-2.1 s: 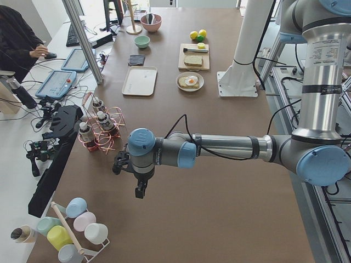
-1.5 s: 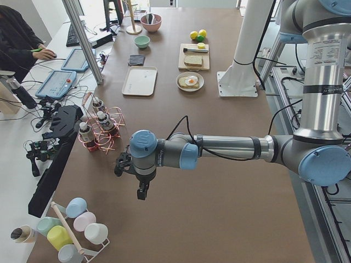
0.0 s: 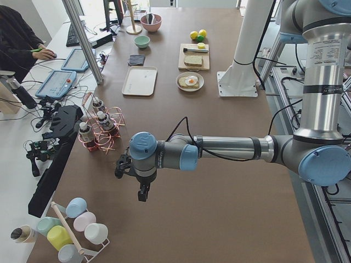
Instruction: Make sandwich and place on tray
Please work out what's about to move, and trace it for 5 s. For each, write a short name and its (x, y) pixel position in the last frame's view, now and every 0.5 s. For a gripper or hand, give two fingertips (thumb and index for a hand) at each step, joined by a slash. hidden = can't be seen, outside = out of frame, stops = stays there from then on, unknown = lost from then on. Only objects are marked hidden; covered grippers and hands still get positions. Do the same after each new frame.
human hand on the right: (52, 53)/(56, 55) (52, 53)/(56, 55) (52, 53)/(56, 55) (52, 53)/(56, 54) (52, 53)/(56, 55) (54, 48)/(59, 49) (60, 37)/(65, 37) (66, 29)/(70, 28) (68, 30)/(72, 29) (59, 42)/(64, 43) (52, 53)/(56, 54)
robot's left gripper: (145, 198)/(150, 178) (145, 197)/(150, 177) (145, 197)/(150, 177) (146, 198)/(151, 178) (146, 197)/(151, 177) (134, 174)/(143, 156) (127, 154)/(139, 140) (126, 145)/(136, 130) (130, 140)/(139, 125) (142, 125)/(148, 110) (146, 120)/(151, 105)
robot's right gripper: (171, 7)/(171, 3) (171, 7)/(170, 3) (171, 7)/(171, 3) (171, 7)/(171, 3) (171, 7)/(171, 3) (171, 7)/(171, 3) (166, 9)/(165, 5) (159, 22)/(157, 18) (161, 34)/(159, 30) (168, 43)/(167, 41) (177, 52)/(177, 49)

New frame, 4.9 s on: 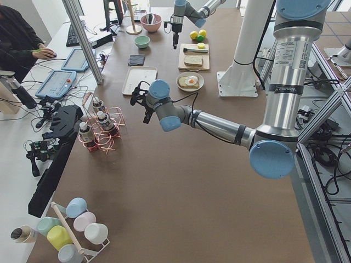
robot's right gripper: (175, 51)/(174, 49) (188, 54)/(187, 51) (193, 58)/(193, 55) (194, 60)/(193, 56) (193, 61)/(193, 59) (195, 59)/(195, 58) (194, 57)/(194, 57) (191, 52)/(191, 52) (187, 55)/(187, 55) (189, 56)/(189, 57) (193, 62)/(193, 62)

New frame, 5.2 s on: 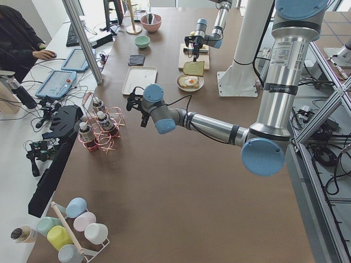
plain bread slice: (194, 68) (189, 70) (185, 72) (186, 74) (187, 75) (189, 77) stops
robot's left gripper: (143, 124)/(147, 110) (143, 125)/(147, 111) (142, 125)/(146, 111) (140, 124)/(144, 111) (139, 123)/(143, 110) (139, 124)/(143, 110) (139, 124)/(143, 110) (139, 124)/(143, 110) (139, 123)/(143, 109) (143, 111)/(146, 98) (158, 95)/(159, 82)
robot's right gripper: (194, 63)/(194, 64) (193, 66)/(193, 66) (187, 67)/(187, 67) (184, 69)/(184, 69) (187, 69)/(187, 69) (190, 71)/(190, 71) (192, 72)/(192, 72) (191, 70)/(192, 72) (187, 59)/(187, 64) (177, 47)/(178, 50) (168, 32)/(169, 34)

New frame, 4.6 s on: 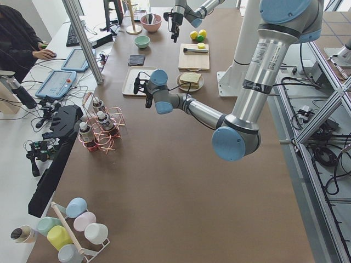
plain bread slice: (190, 78) (190, 78) (190, 78) (190, 78) (190, 78) (190, 78) (190, 78) (189, 76) (188, 74) (181, 72) (169, 69)
round white plate: (190, 82) (190, 82) (190, 82) (190, 82) (190, 82) (190, 82) (190, 81) (189, 79) (188, 77) (182, 75) (169, 72)
bread slice with fried egg: (189, 82) hidden hidden hidden hidden hidden (189, 81) (188, 79) (187, 78) (180, 75) (168, 72)
robot's left gripper: (147, 106)/(149, 92) (163, 92)/(163, 79) (179, 90)/(178, 78) (182, 91)/(181, 84) (187, 93)/(187, 88) (190, 94)/(189, 90) (190, 94)/(190, 91) (192, 91)/(192, 91) (191, 89)/(191, 89) (184, 85)/(184, 85) (175, 77)/(175, 77)
robot's right gripper: (173, 42)/(175, 45) (167, 31)/(168, 31) (170, 27)/(170, 24) (172, 25)/(172, 22) stops

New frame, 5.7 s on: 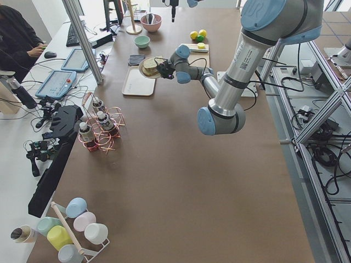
plain bread slice: (152, 64) (142, 67) (140, 70) (140, 73) stops
round white plate: (152, 68) (143, 71) (140, 74) (140, 77) stops
bread slice with fried egg: (151, 68) (142, 72) (139, 75) (139, 77) stops
human hand on the right: (42, 47)/(46, 48) (41, 49)/(45, 48) (42, 45)/(46, 47) (43, 43)/(48, 47) (47, 48)/(52, 50) (51, 52)/(56, 54) stops
robot's left gripper: (161, 78)/(161, 77) (151, 81)/(151, 81) (149, 83)/(148, 83) (149, 85)/(149, 85) (149, 86)/(149, 85) (149, 85)/(147, 83) (147, 85)/(142, 77) (149, 90)/(144, 78) (148, 98)/(146, 85) (146, 105)/(145, 91) (143, 135)/(145, 120)
robot's right gripper: (173, 24)/(173, 21) (172, 24)/(172, 21) (172, 25)/(172, 22) (172, 25)/(172, 22) (172, 25)/(172, 22) (172, 25)/(172, 22) (172, 25)/(172, 22) (171, 24)/(171, 21) (170, 20)/(170, 16) (168, 11)/(167, 7) (170, 6)/(169, 2)

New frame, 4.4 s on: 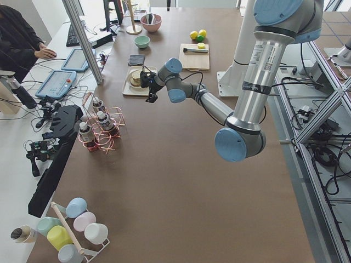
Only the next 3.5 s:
robot's left gripper: (146, 102)/(145, 89) (144, 126)/(145, 112) (141, 165)/(146, 149) (146, 192)/(152, 173) (148, 199)/(154, 178) stops
robot's right gripper: (168, 13)/(167, 9) (170, 7)/(168, 2) (173, 5)/(172, 0) (174, 5)/outside (176, 6)/(175, 1) (173, 5)/(173, 1) stops

